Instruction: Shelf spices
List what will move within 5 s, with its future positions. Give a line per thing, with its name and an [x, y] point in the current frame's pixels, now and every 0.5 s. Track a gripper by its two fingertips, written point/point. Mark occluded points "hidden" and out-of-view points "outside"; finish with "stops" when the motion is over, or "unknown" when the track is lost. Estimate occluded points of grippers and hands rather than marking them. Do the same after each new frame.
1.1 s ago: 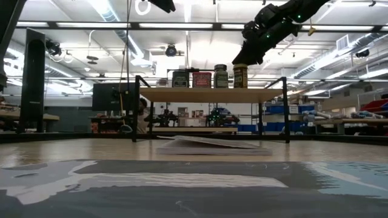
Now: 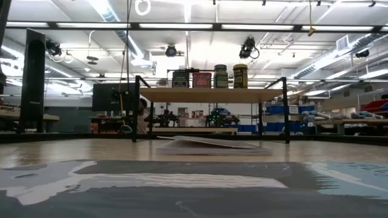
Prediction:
robot's left gripper: outside outside [154, 38]/[156, 31] [145, 62]/[147, 58] [134, 62]/[136, 58] [123, 59]/[125, 55] [120, 63]/[121, 60] [113, 61]/[115, 58] [107, 64]/[108, 61] stops
robot's right gripper: outside outside outside [262, 41]/[256, 49] [272, 17]/[266, 24] [300, 28]/[296, 34] [301, 40]/[297, 46] [303, 39]/[303, 40] [300, 49]/[300, 49] [313, 47]/[313, 47] [314, 56]/[313, 56]

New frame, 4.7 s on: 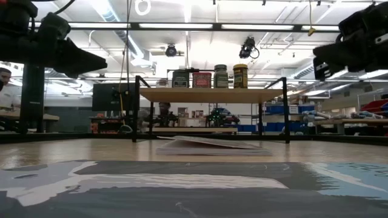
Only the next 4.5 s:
robot's left gripper: [108, 65]/[106, 62] [109, 66]/[107, 62] [109, 67]/[107, 63] [110, 76]/[108, 73] [112, 71]/[111, 67] stops
robot's right gripper: [314, 52]/[314, 52] [313, 57]/[313, 57] [303, 64]/[303, 64] [300, 67]/[300, 67] stops

